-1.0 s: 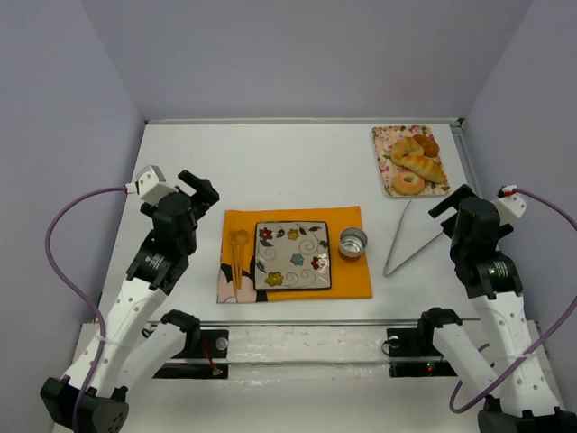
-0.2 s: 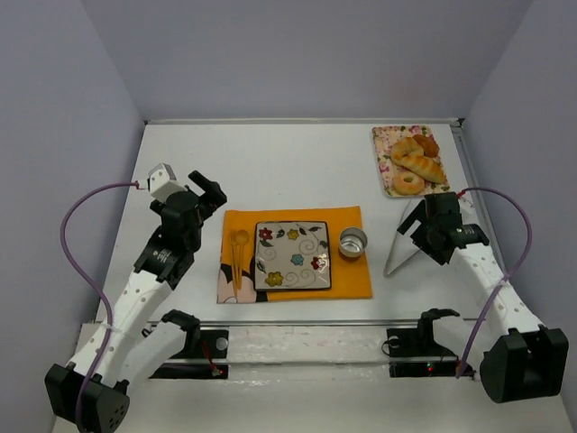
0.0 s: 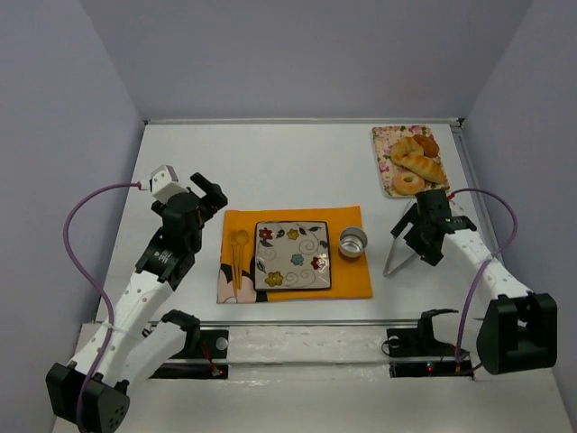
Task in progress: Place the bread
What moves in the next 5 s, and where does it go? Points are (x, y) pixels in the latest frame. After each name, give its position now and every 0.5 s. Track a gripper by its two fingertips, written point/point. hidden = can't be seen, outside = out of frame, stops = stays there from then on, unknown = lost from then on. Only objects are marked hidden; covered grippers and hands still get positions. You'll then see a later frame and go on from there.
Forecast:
metal tongs: (408, 244) (408, 244) (410, 242) (424, 198) (424, 162) (422, 160) (421, 162) (422, 164) (425, 160) (424, 124) (311, 191)
long striped bread roll: (423, 168) (423, 168) (423, 168) (423, 168) (423, 168) (423, 168) (423, 168) (423, 168) (424, 164) (411, 94) (285, 183)
robot's right gripper: (396, 237)/(421, 256) (391, 242)/(416, 260) (400, 241)/(413, 250) (418, 193)/(433, 200) (413, 162)/(431, 160) (420, 172)/(437, 164) (418, 177)/(435, 167) (424, 177)/(439, 168) (429, 173)/(431, 172) (429, 126)/(432, 125) (323, 193)/(324, 191)

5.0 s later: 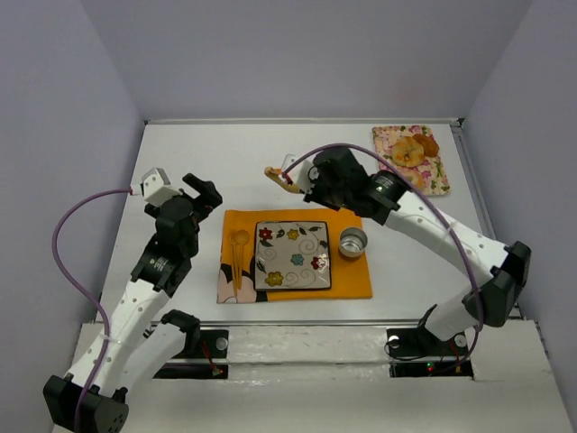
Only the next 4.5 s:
metal tongs: (312, 189) (304, 226) (300, 243) (301, 247) (311, 222) (358, 192) (368, 171) (356, 166) (349, 171) (348, 173)
long striped bread roll: (285, 180) (288, 219) (286, 238) (286, 242) stops
robot's right gripper: (324, 190)/(325, 188) (324, 223)/(324, 220) (314, 242)/(314, 239) (310, 262)/(312, 245) (312, 238)/(315, 225) (358, 190)/(369, 186) (373, 172)/(383, 171) (347, 172)/(362, 168) (348, 154)/(376, 148) (399, 176)/(431, 187)

